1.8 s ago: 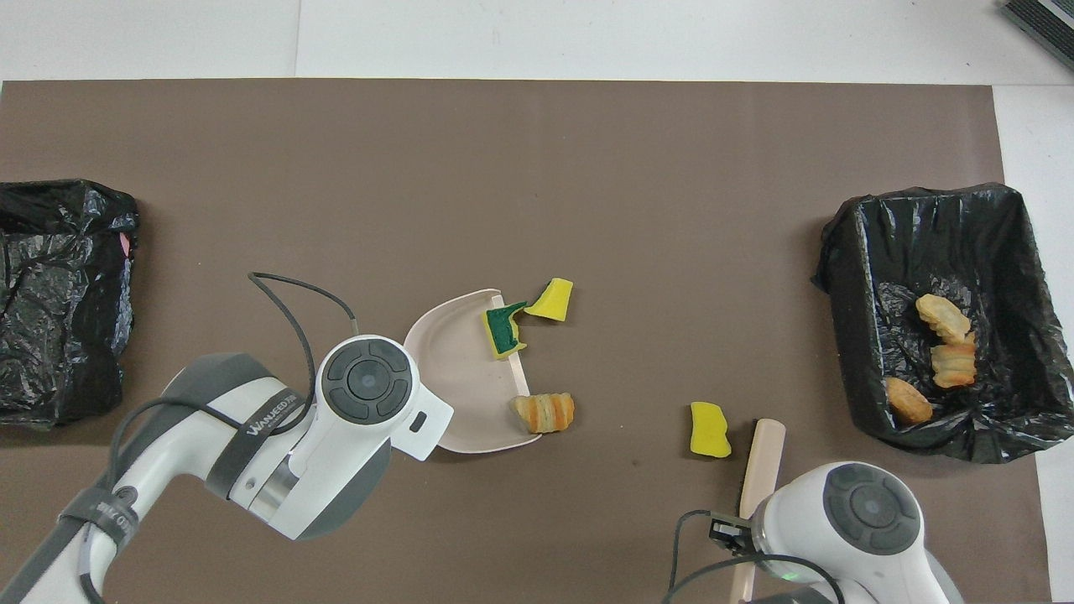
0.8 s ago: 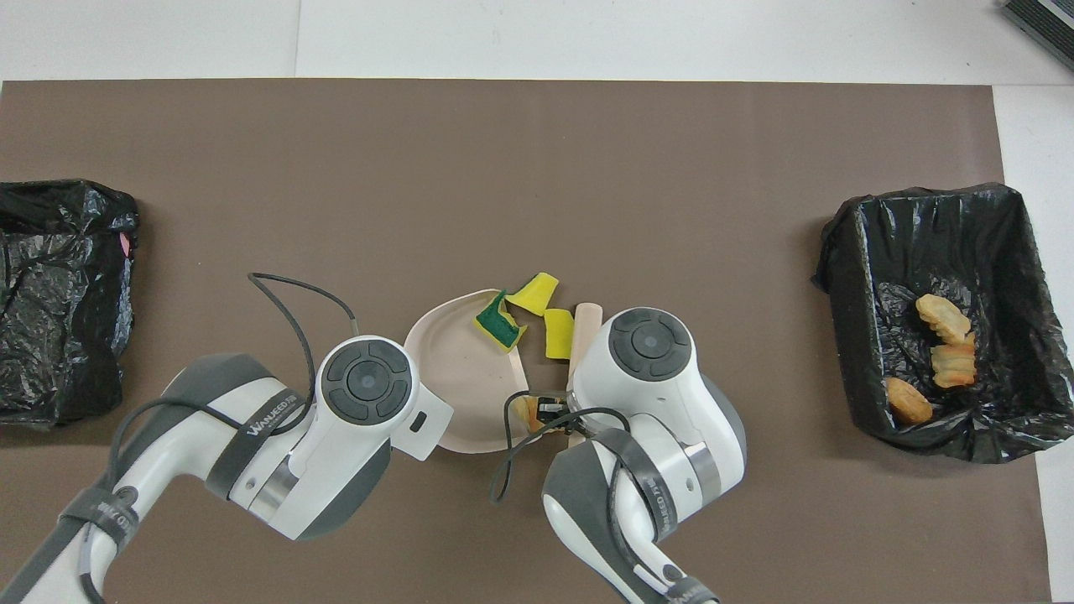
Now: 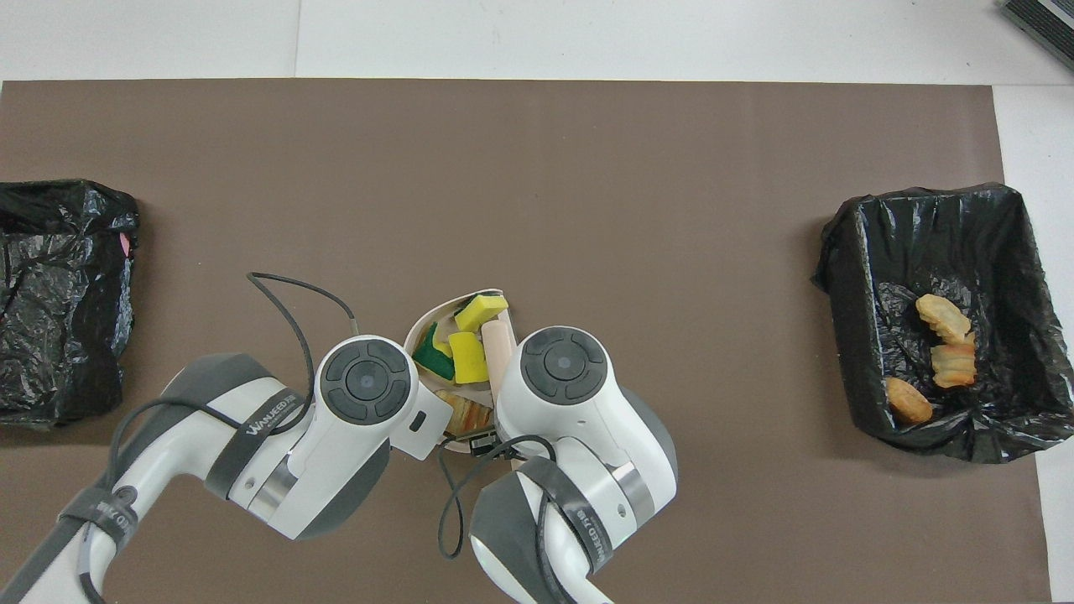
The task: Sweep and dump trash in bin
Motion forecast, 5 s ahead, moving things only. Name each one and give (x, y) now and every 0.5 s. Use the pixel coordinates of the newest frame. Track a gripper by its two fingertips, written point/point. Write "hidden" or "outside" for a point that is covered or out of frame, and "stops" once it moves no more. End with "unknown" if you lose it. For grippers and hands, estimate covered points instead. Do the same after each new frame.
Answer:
beige dustpan: (453, 381) (452, 379) (445, 374) (404, 349) (299, 320) (163, 291) (10, 276) (0, 284) hidden hidden hidden
beige hand brush: (510, 428) (560, 420) (581, 428) (579, 410) (542, 439) (503, 482) (483, 526) stops
green-topped sponge piece: (433, 351) (442, 351) (440, 347) (400, 321) (294, 294) (155, 270) hidden hidden hidden hidden hidden
yellow sponge piece with green underside: (480, 310) (484, 310) (482, 307) (447, 278) (342, 242) (199, 208) (15, 191) hidden hidden hidden hidden
yellow sponge piece: (467, 356) (502, 356) (510, 344) (480, 319) (381, 284) (244, 249) (53, 235) (5, 270) (10, 302) stops
striped croissant piece: (463, 414) (462, 414) (456, 411) (411, 389) (309, 367) (176, 345) (14, 333) hidden (0, 369) (2, 374) (3, 379)
robot's left gripper: (373, 409)/(369, 388) (373, 408)/(369, 387) (368, 403)/(363, 382) (320, 374)/(316, 352) (207, 359)/(203, 333) (36, 350)/(28, 324) outside outside outside outside outside
robot's right gripper: (526, 447)/(509, 450) (580, 439)/(562, 442) (601, 448)/(582, 453) (607, 418)/(591, 425) (574, 433)/(558, 438) (509, 515)/(491, 517) (498, 548)/(476, 550) (531, 518)/(461, 521) (640, 438)/(562, 453) (774, 340)/(701, 372) (896, 280)/(816, 302)

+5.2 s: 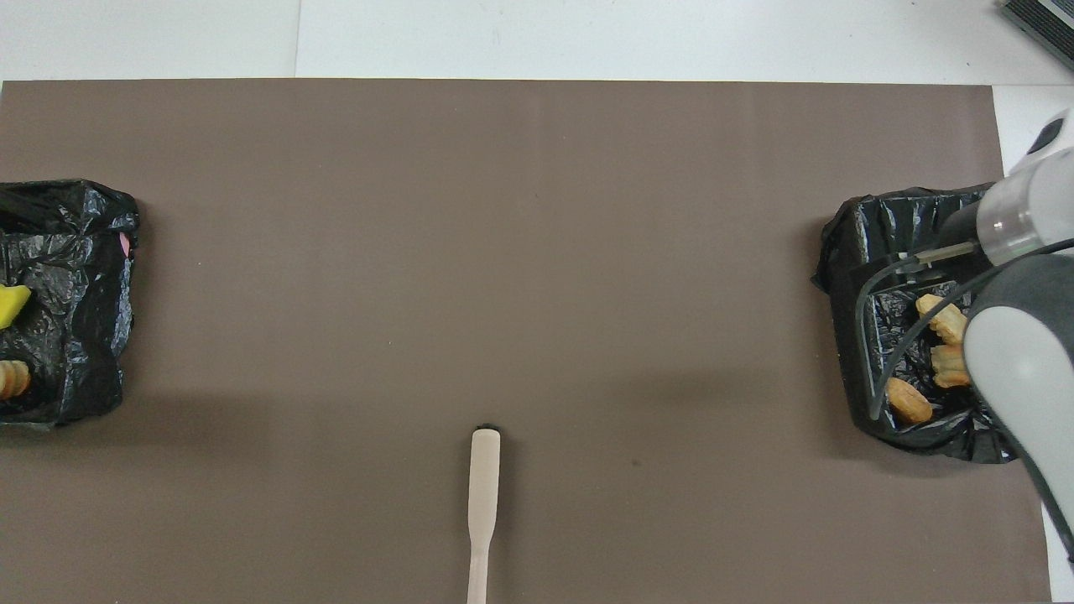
beige dustpan: hidden hidden hidden (37, 215) (199, 203) (371, 225) (444, 232) (478, 246) stops
robot's left gripper: outside outside outside outside (118, 282)/(96, 262) (345, 299)/(321, 293) (445, 310)/(423, 307) (491, 314)/(471, 313) (476, 283)/(412, 284) (310, 262)/(231, 266) (97, 307)/outside
robot's right gripper: (939, 271)/(856, 286) (1006, 268)/(919, 274) (988, 268)/(900, 275) stops

